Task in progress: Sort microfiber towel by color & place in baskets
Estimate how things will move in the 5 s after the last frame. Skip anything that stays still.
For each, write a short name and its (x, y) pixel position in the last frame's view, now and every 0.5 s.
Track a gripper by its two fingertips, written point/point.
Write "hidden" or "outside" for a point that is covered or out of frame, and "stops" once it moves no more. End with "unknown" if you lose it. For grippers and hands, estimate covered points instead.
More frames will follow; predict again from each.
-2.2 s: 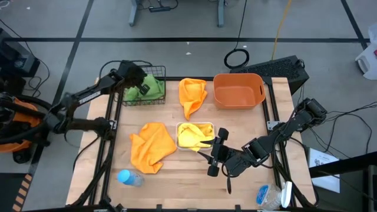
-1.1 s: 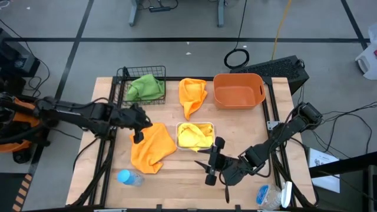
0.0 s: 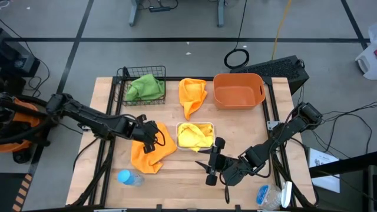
larger orange towel: (151, 147) (152, 148) (152, 150) (153, 149) (155, 147) (160, 138) (166, 131) (169, 137) (169, 142) (171, 142) (174, 144)
robot's left gripper: (154, 131)/(156, 138) (152, 131)/(154, 139) (151, 137)/(153, 145) (154, 140)/(154, 142) (155, 137)/(156, 138) (159, 129)/(159, 129) (163, 125)/(163, 125) (170, 133)/(170, 134) (172, 135)/(172, 135) (171, 123)/(171, 127) (165, 125)/(164, 135)
robot's right gripper: (196, 160)/(198, 152) (196, 160)/(198, 152) (196, 160)/(198, 151) (196, 160)/(198, 151) (195, 160)/(197, 151) (182, 158)/(185, 149) (173, 146)/(180, 129) (167, 137)/(173, 119) (167, 144)/(169, 129) (171, 139)/(171, 138) (174, 142)/(174, 142)

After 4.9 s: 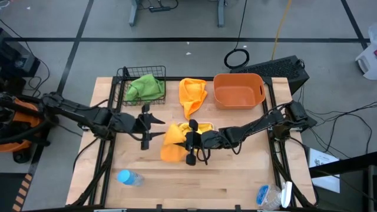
larger orange towel: (174, 144) (175, 144) (177, 144) (179, 143) (181, 146) (183, 156) (180, 163) (182, 162) (187, 157) (192, 151) (210, 125)
robot's left gripper: (165, 123)/(165, 132) (168, 142)/(166, 152) (174, 132)/(175, 146) (177, 135)/(178, 143) (178, 141)/(178, 142) (180, 150)/(179, 151) (179, 155)/(179, 156) (178, 158)/(178, 159) (178, 157)/(178, 158) (180, 145)/(178, 154) (179, 138)/(179, 149)
robot's right gripper: (173, 141)/(174, 141) (174, 141)/(174, 141) (176, 142)/(176, 142) (176, 142)/(176, 142) (189, 148)/(191, 137) (200, 164)/(200, 148) (189, 164)/(191, 148) (183, 169)/(182, 153) (182, 162)/(182, 161) (192, 155)/(192, 154) (215, 127)/(215, 127)

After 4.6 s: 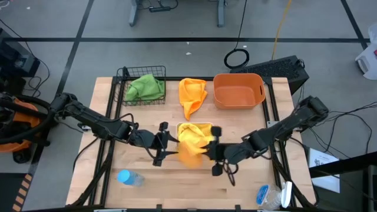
larger orange towel: (193, 150) (214, 119) (234, 92) (242, 88) (237, 92) (236, 93) stops
robot's left gripper: (180, 142)/(178, 152) (179, 138)/(179, 148) (178, 135)/(178, 146) (178, 135)/(179, 146) (178, 135)/(178, 146) (178, 135)/(178, 146) (178, 137)/(178, 148) (179, 137)/(179, 148) (180, 114)/(183, 124) (187, 87)/(190, 93) (189, 96)/(191, 104)
robot's right gripper: (196, 151)/(196, 151) (219, 122)/(219, 121) (241, 90)/(242, 90) (245, 81)/(245, 81) (232, 80)/(232, 79) (228, 81)/(229, 80) (230, 86)/(233, 84) (235, 86)/(244, 81) (234, 93)/(239, 89) (230, 95)/(234, 90) (224, 106)/(228, 100)

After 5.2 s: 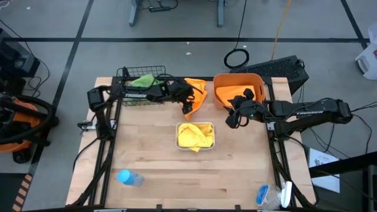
smaller orange towel: (192, 96) (192, 96) (192, 96) (192, 96) (192, 96) (193, 96) (194, 95) (200, 100) (200, 111) (200, 114) (204, 113)
robot's left gripper: (190, 93)/(194, 102) (194, 94)/(198, 104) (193, 94)/(197, 103) (191, 97)/(196, 106) (187, 101)/(192, 109) (189, 103)/(191, 107) (192, 100)/(192, 101) (195, 95)/(195, 95) (195, 102)/(195, 102) (201, 110)/(201, 111) (197, 122)/(197, 122)
robot's right gripper: (224, 106)/(227, 101) (222, 106)/(226, 100) (223, 106)/(226, 100) (223, 107)/(226, 101) (222, 109)/(226, 104) (221, 114)/(224, 108) (221, 122)/(223, 116) (210, 125)/(213, 119) (204, 119)/(211, 107) (197, 113)/(203, 103) (206, 104)/(206, 102)

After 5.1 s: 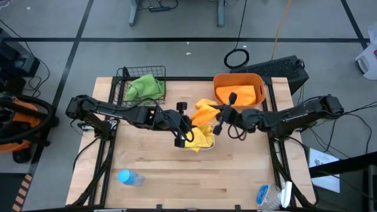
smaller orange towel: (204, 112) (205, 126) (205, 139) (208, 138) (209, 142) (210, 145) (211, 147) (212, 149) (212, 139) (209, 128) (206, 132)
robot's left gripper: (197, 125)/(197, 125) (193, 137)/(191, 147) (189, 142)/(187, 156) (197, 138)/(196, 153) (197, 131)/(198, 148) (201, 134)/(201, 152) (205, 140)/(204, 158) (212, 142)/(211, 158) (211, 141)/(211, 142) (204, 127)/(204, 127) (202, 130)/(202, 131)
robot's right gripper: (206, 105)/(207, 104) (207, 120)/(207, 120) (210, 132)/(210, 132) (212, 135)/(212, 135) (213, 134)/(213, 134) (213, 136)/(213, 136) (212, 147)/(212, 147) (211, 141)/(211, 141) (214, 134)/(215, 130) (215, 144)/(218, 133) (215, 141)/(221, 127)

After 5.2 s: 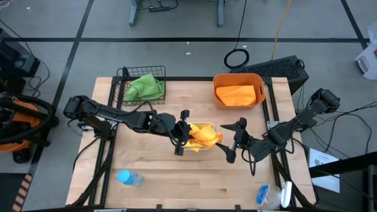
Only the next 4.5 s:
smaller orange towel: (205, 135) (207, 135) (208, 133) (208, 131) (211, 123) (222, 100) (230, 83) (230, 87) stops
robot's left gripper: (201, 136)/(201, 136) (204, 135)/(204, 136) (206, 130)/(206, 131) (206, 131)/(206, 132) (200, 122)/(200, 131) (190, 116)/(192, 127) (187, 113)/(190, 124) (187, 115)/(189, 126) (187, 116)/(189, 127) (187, 118)/(189, 129)
robot's right gripper: (214, 142)/(220, 126) (206, 153)/(209, 134) (203, 146)/(209, 127) (203, 135)/(204, 131) (206, 127)/(206, 126) (226, 95)/(226, 94) (231, 83)/(231, 83) (229, 90)/(229, 90) (230, 91)/(231, 89) (231, 88)/(236, 81)

